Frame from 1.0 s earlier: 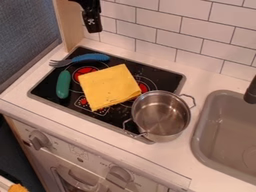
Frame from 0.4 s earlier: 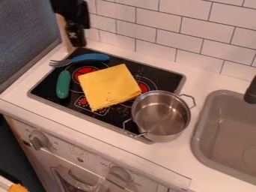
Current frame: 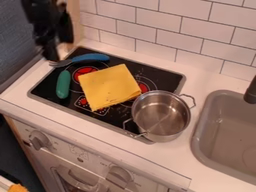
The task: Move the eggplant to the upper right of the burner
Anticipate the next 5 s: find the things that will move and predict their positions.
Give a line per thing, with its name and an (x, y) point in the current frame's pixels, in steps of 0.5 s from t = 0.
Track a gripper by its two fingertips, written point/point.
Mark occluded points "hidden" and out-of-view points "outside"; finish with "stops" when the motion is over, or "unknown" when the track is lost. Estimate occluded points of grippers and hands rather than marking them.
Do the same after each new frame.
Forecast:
green toy cucumber: (63, 84) (63, 84) (64, 84) (68, 83) (67, 83) (68, 63) (102, 53) (122, 61) (143, 70) (163, 79) (167, 81)
black robot gripper: (54, 61)/(69, 42) (42, 78)/(62, 61) (40, 90)/(62, 74) (56, 92)/(72, 79) (62, 93)/(75, 82) (64, 74)/(75, 62) (99, 64)/(108, 51) (118, 72)/(128, 60) (136, 80)/(149, 69) (154, 88)/(169, 77) (155, 76)/(172, 62)

